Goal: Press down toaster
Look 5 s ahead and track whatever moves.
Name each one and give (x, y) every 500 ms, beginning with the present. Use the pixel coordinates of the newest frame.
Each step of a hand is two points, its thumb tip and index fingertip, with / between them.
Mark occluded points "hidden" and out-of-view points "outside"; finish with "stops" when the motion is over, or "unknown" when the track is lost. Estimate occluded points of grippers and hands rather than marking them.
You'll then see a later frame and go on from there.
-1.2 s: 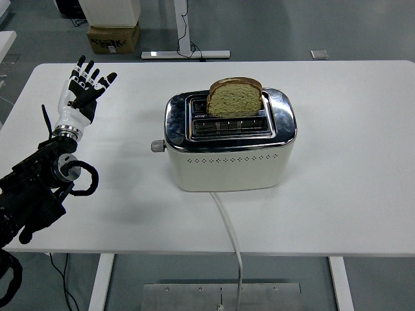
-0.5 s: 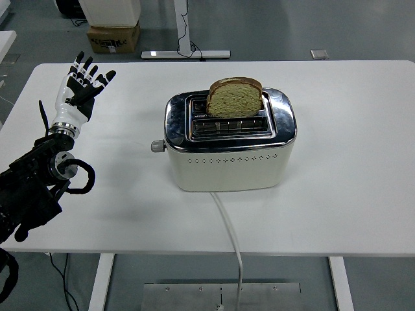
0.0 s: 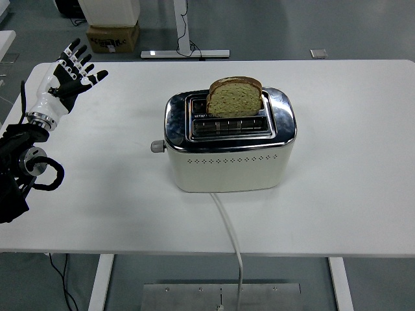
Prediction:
black and white robot hand: (107, 73)/(79, 40) (85, 92)/(62, 49) (75, 109)/(64, 56) (91, 135)/(93, 79) (88, 156)/(101, 97) (79, 168)/(99, 108) (88, 175)/(112, 115) (105, 186)/(133, 128) (112, 189)/(142, 133) (115, 195)/(147, 139) (119, 194)/(152, 138)

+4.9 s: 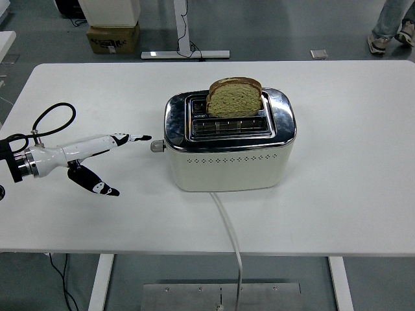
grey toaster lever: (158, 146) (158, 147) (159, 149) (160, 153) (162, 158) (162, 159) (159, 148) stops
slice of bread: (235, 102) (235, 102) (235, 105) (235, 111) (235, 116) (235, 116) (235, 102) stops
black and white robot hand: (119, 194)/(151, 137) (122, 197)/(155, 141) (128, 199)/(161, 145) (129, 204)/(161, 150) (130, 210)/(161, 155) (126, 213)/(157, 159) (121, 211)/(149, 158) (122, 187)/(135, 131) (119, 148)/(115, 90) (114, 115)/(93, 67) (107, 90)/(76, 56)
human hand on the left: outside outside outside outside outside outside outside outside (332, 2)/(328, 7) (312, 10)/(307, 17) (290, 22)/(285, 30)
human hand on the right: outside outside outside outside outside outside outside outside outside (314, 3)/(313, 11) (293, 14)/(292, 22)

